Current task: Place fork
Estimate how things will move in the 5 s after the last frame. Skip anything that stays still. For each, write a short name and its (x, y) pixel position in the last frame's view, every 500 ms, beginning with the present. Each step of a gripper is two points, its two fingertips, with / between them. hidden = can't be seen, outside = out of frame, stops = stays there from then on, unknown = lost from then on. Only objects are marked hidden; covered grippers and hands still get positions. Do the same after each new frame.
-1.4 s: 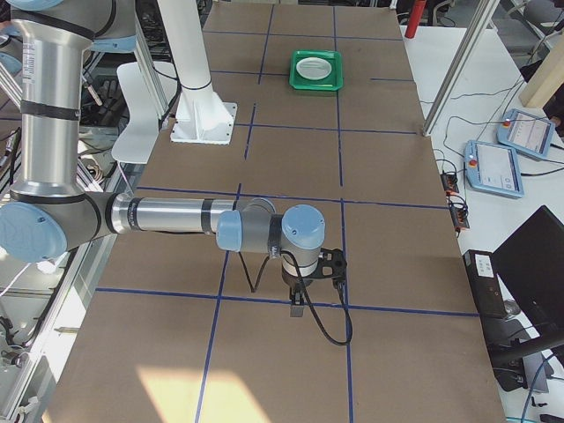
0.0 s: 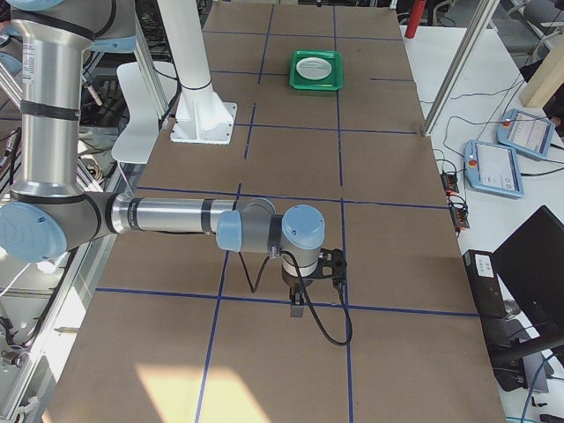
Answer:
pale plastic fork: (314, 68) (314, 68) (314, 68) (314, 68) (314, 68) (314, 68) (314, 68) (313, 66) (313, 65) (316, 60) (318, 56)
right gripper: outside outside (317, 58)/(317, 55) (315, 64)/(315, 60) (313, 70)/(313, 66) (311, 70)/(311, 67) (309, 70)/(309, 68) (309, 68)/(309, 66) (309, 66)/(309, 65) (312, 60)/(312, 59) (314, 55)/(314, 54)

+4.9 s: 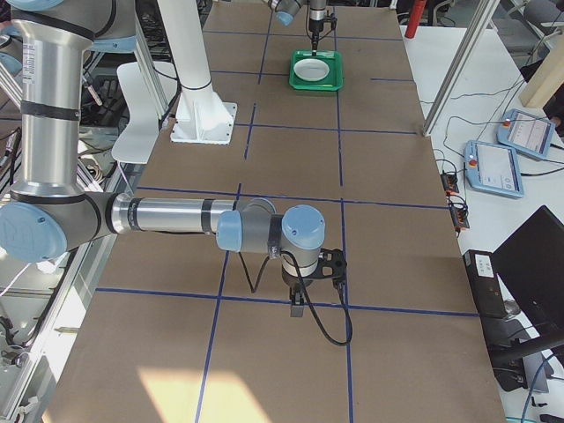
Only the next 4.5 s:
right gripper: (315, 56)/(315, 55) (314, 55)/(314, 53) (313, 54)/(313, 51) (315, 48)/(315, 44) (318, 38)/(318, 34) outside outside outside outside outside

